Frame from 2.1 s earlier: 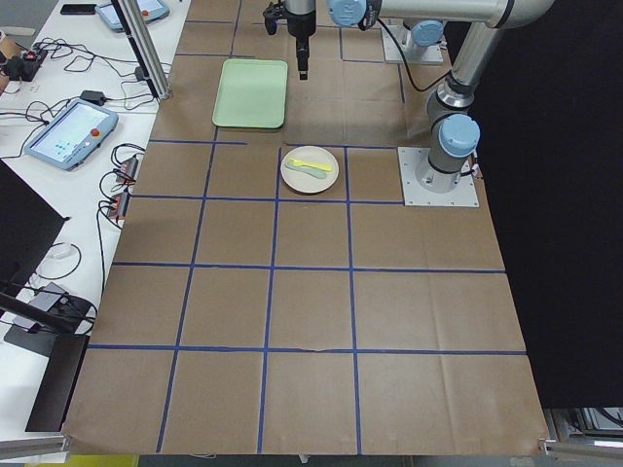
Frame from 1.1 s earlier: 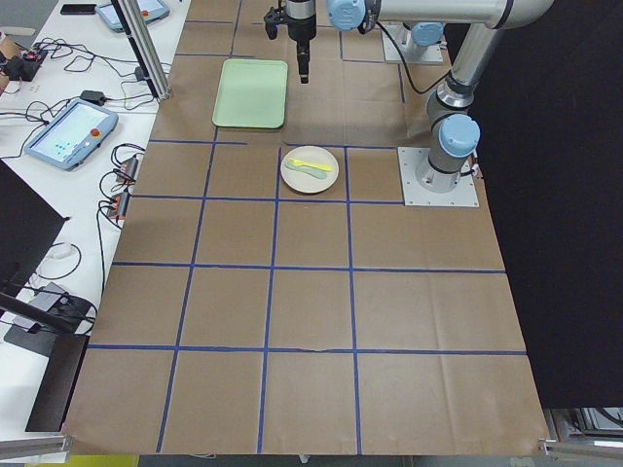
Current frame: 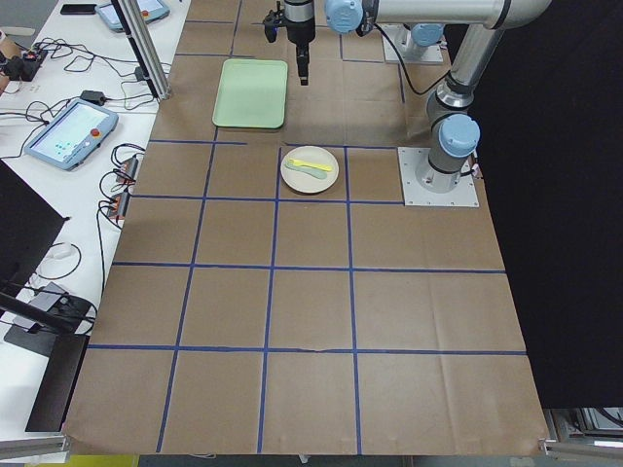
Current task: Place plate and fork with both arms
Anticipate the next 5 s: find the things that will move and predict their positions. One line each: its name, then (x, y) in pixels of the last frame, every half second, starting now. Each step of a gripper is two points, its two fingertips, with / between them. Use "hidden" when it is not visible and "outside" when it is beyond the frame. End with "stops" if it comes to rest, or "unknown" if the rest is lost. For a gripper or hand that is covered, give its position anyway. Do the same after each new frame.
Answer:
robot's left gripper: (305, 86)/(304, 67) (302, 96)/(301, 78) (300, 124)/(299, 104) (296, 155)/(299, 134) (285, 178)/(293, 157) (285, 187)/(297, 166) (292, 195)/(303, 173) (294, 196)/(304, 175) (295, 196)/(303, 178) (297, 193)/(301, 183) (297, 193)/(300, 186)

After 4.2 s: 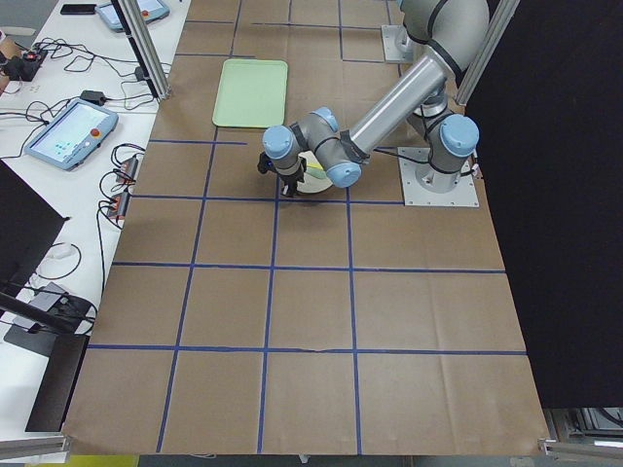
round white plate: (310, 169) (310, 169) (310, 169) (310, 169) (302, 151) (293, 131) (285, 112) (266, 93) (261, 92) (256, 91) (255, 91)
yellow plastic fork: (311, 164) (311, 164) (311, 164) (311, 164) (303, 147) (294, 128) (286, 109) hidden hidden hidden hidden
pale green spoon: (307, 170) (307, 170) (307, 170) (307, 170) (299, 152) (292, 132) (284, 113) hidden hidden hidden hidden
robot's left gripper: (296, 194)/(302, 181) (297, 193)/(301, 184) (297, 193)/(300, 187) (298, 190)/(299, 188) (295, 183)/(295, 182) (292, 167)/(292, 166) (279, 133)/(279, 132) (262, 110)/(262, 109) (259, 109)/(259, 108) (255, 109)/(255, 108) (251, 109)/(251, 108)

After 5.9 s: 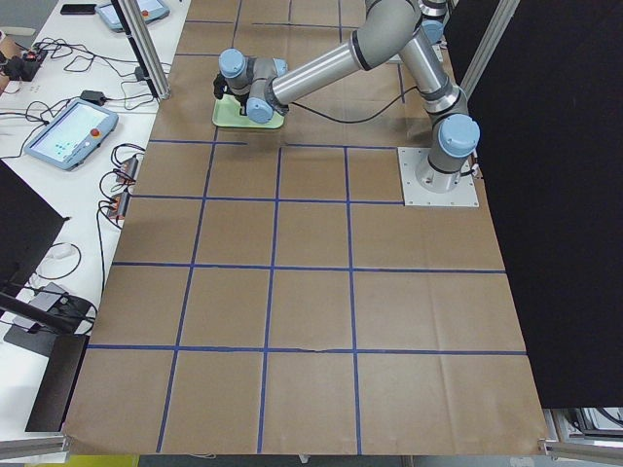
robot's left gripper: (250, 111)/(250, 108) (254, 108)/(257, 90) (279, 91)/(283, 70) (309, 75)/(310, 56) (324, 78)/(324, 58) (333, 81)/(332, 62) (334, 81)/(332, 61) (328, 81)/(327, 61) stops
robot's right gripper: outside outside outside outside outside (267, 22)/(270, 8) (264, 50)/(267, 35) (259, 70)/(261, 54) (255, 83)/(257, 68) (256, 86)/(257, 77) (255, 88)/(256, 81)

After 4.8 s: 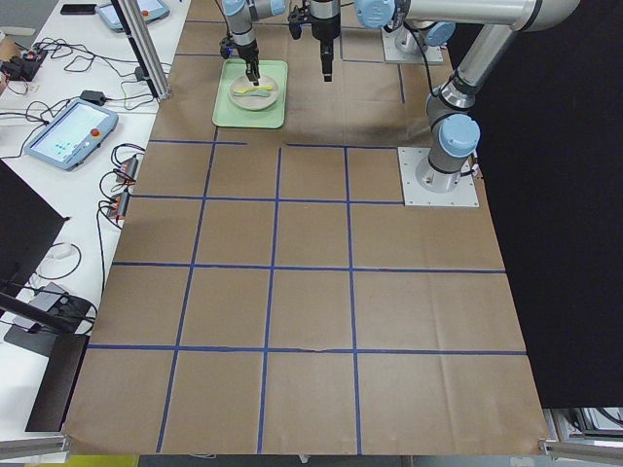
yellow plastic fork: (254, 89) (254, 89) (254, 89) (254, 89) (254, 89) (254, 88) (254, 88) (254, 87) (254, 86) (253, 82) (255, 70)
robot's right gripper: (256, 86)/(257, 79) (253, 90)/(255, 82) (252, 90)/(254, 83) (253, 91)/(254, 83) (253, 92)/(254, 85) (255, 93)/(256, 86) (254, 92)/(255, 86) (254, 90)/(255, 87) (254, 90)/(254, 87) (254, 87)/(254, 84) (257, 74)/(257, 71)

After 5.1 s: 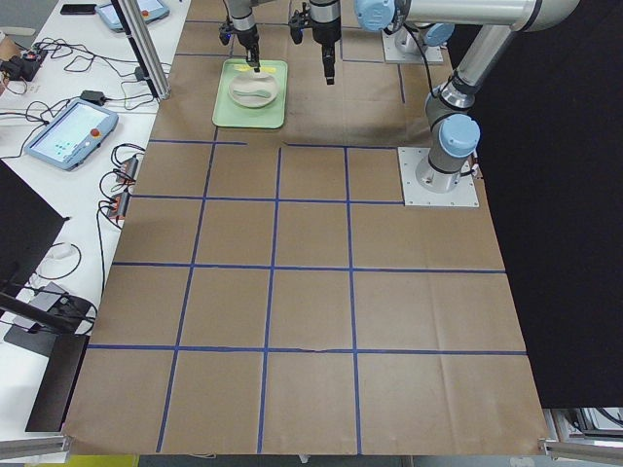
robot's right gripper: (257, 72)/(257, 70) (257, 63)/(258, 60) (258, 67)/(258, 65) (255, 69)/(256, 66) (254, 68)/(257, 56) (261, 38)/(264, 25) (285, 1)/outside outside outside outside outside

